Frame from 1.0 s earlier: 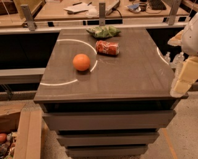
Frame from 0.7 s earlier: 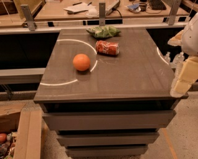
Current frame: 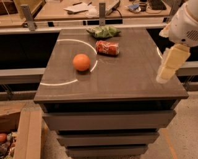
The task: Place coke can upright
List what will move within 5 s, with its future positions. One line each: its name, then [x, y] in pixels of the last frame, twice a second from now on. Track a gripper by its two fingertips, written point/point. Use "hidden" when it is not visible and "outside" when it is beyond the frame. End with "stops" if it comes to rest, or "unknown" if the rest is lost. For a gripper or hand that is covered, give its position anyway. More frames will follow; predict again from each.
red coke can: [107, 48] [107, 48] [107, 48] [107, 48] [107, 48] [107, 48] [107, 48] [107, 48] [108, 48] [116, 39] [127, 26]
robot gripper: [161, 81]/[161, 34] [146, 68]/[151, 29] [133, 60]/[140, 29] [122, 56]/[129, 29] [113, 53]/[120, 30] [108, 54]/[115, 33] [103, 55]/[110, 36] [100, 56]/[106, 39] [101, 55]/[105, 42] [109, 46]/[113, 33] [118, 32]/[122, 20]

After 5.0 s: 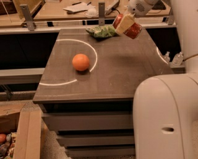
red coke can: [127, 26] [136, 25] [139, 34] [134, 41] [129, 47] [126, 50] [123, 54] [124, 56] [124, 58] stops
robot gripper: [118, 32]/[122, 20] [126, 28]/[129, 18] [129, 35]/[131, 26] [126, 43]/[128, 33] [122, 49]/[123, 39] [120, 53]/[121, 43] [118, 57]/[119, 46] [118, 58]/[120, 48] [118, 60]/[120, 49] [130, 64]/[133, 47] [141, 68]/[146, 45]

